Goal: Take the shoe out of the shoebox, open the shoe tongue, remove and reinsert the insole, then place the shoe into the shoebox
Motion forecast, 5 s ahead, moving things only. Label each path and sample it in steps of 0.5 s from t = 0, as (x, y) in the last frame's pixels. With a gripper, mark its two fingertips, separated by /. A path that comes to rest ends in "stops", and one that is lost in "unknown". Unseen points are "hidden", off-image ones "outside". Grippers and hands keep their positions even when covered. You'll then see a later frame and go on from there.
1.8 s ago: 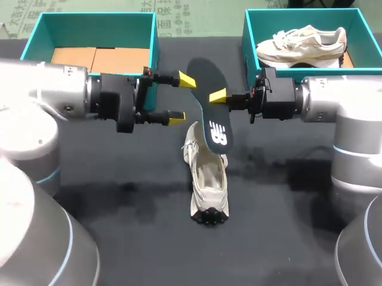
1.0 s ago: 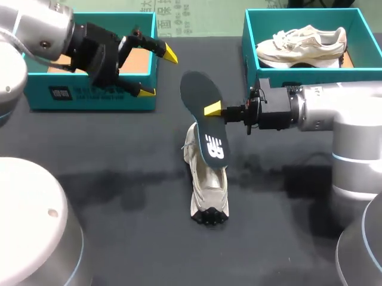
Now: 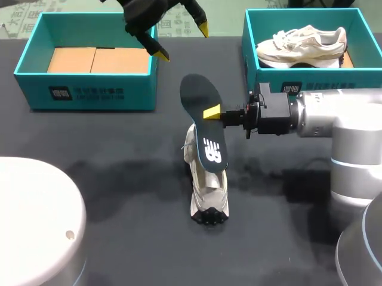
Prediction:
robot's left gripper: (205, 35)/(171, 56) (218, 45)/(177, 53) (226, 58)/(186, 56) (225, 57)/(184, 55) (208, 56)/(167, 65) (197, 51)/(160, 72) (180, 62)/(148, 84) (171, 65)/(148, 92) (168, 94)/(152, 116) (167, 96)/(159, 119) (183, 100)/(178, 125)
robot's right gripper: (204, 114)/(204, 116) (204, 114)/(204, 116) (204, 113)/(204, 116) (204, 113)/(204, 116) (204, 113)/(204, 116) (204, 113)/(204, 116) (204, 113)/(204, 116) (204, 113)/(204, 116) (204, 113)/(204, 116) (204, 113)/(204, 115) (196, 121)/(196, 124)

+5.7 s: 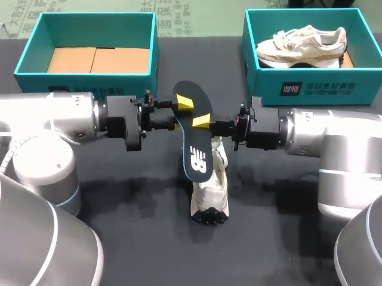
dark insole with white logo: (195, 130) (194, 132) (194, 133) (190, 135) (176, 144) (168, 163) (173, 174) (178, 185) (185, 186) (192, 182) (195, 182)
robot's left gripper: (193, 104)/(190, 118) (198, 108)/(196, 115) (199, 111)/(199, 113) (196, 114)/(196, 115) (182, 123)/(182, 124) (177, 145)/(177, 147) (182, 156)/(181, 158) (190, 172)/(189, 174) (199, 175)/(199, 178) (205, 174)/(205, 176) (209, 178)/(209, 180)
robot's right gripper: (193, 121)/(193, 124) (193, 121)/(193, 123) (193, 122)/(193, 124) (199, 116)/(199, 130) (217, 115)/(216, 135) (228, 133)/(231, 140) (230, 141)/(236, 141) (237, 157)/(250, 151) (240, 174)/(252, 156) (235, 178)/(248, 160) (239, 195)/(245, 167)

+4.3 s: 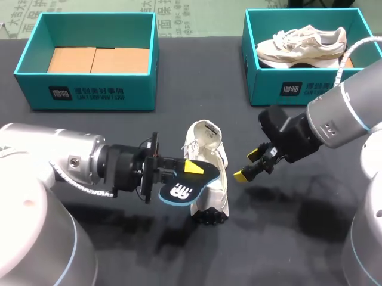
dark insole with white logo: (190, 182) (194, 182) (197, 180) (200, 179) (204, 179) (204, 179) (202, 180) (202, 179) (205, 175) (207, 172) (209, 170)
robot's left gripper: (203, 173)/(203, 176) (207, 177)/(207, 179) (211, 177)/(211, 180) (214, 179)/(213, 181) (218, 178)/(218, 180) (217, 179)/(217, 181) (212, 180)/(212, 182) (214, 180)/(214, 183) (215, 176)/(214, 178) (216, 174)/(216, 176) (214, 173)/(213, 175)
robot's right gripper: (237, 178)/(249, 159) (239, 192)/(246, 166) (237, 195)/(243, 167) (237, 196)/(242, 167) (237, 200)/(240, 171) (231, 200)/(234, 171) (228, 200)/(231, 172) stops

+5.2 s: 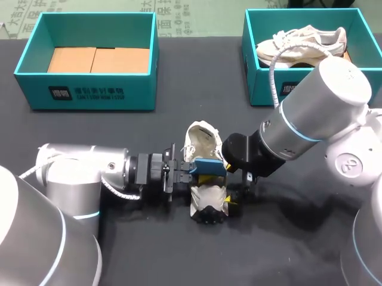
robot's left gripper: (213, 172)/(213, 174) (216, 167)/(215, 176) (217, 166)/(216, 177) (217, 165)/(216, 177) (214, 174)/(214, 177) (210, 175)/(210, 177) (211, 172)/(211, 174) (214, 169)/(213, 177) (214, 178)/(213, 179) (211, 175)/(210, 177) (215, 167)/(214, 179)

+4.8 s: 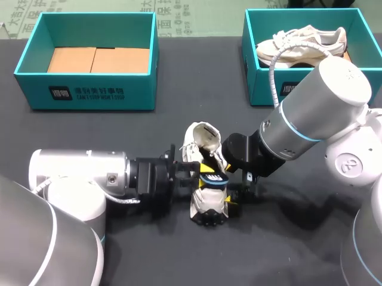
robot's left gripper: (213, 173)/(213, 176) (216, 170)/(215, 182) (212, 176)/(211, 178) (215, 168)/(214, 178) (218, 173)/(217, 180) (214, 179)/(213, 181) (214, 175)/(214, 177) (216, 170)/(214, 183) (214, 177)/(214, 179) (217, 168)/(214, 181) (215, 171)/(211, 185)
robot's right gripper: (228, 201)/(229, 173) (228, 201)/(229, 173) (228, 201)/(229, 173) (228, 201)/(229, 173) (228, 201)/(229, 173) (228, 201)/(229, 173) (228, 201)/(229, 173) (228, 201)/(229, 173) (228, 201)/(229, 173) (228, 201)/(229, 173) (235, 198)/(237, 171)

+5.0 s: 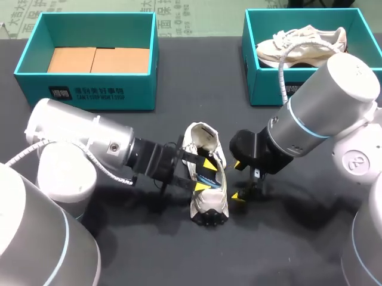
robot's left gripper: (215, 171)/(211, 185) (206, 167)/(199, 182) (190, 155)/(180, 168) (176, 152)/(172, 155) (169, 151)/(169, 151) (178, 160)/(178, 160) (189, 169)/(189, 169) (198, 176)/(198, 176) (204, 183)/(204, 183) (203, 192)/(203, 192) (213, 189)/(213, 189)
robot's right gripper: (235, 198)/(237, 171) (262, 190)/(263, 163) (267, 189)/(268, 161) (291, 185)/(295, 158) (296, 185)/(299, 158) stops

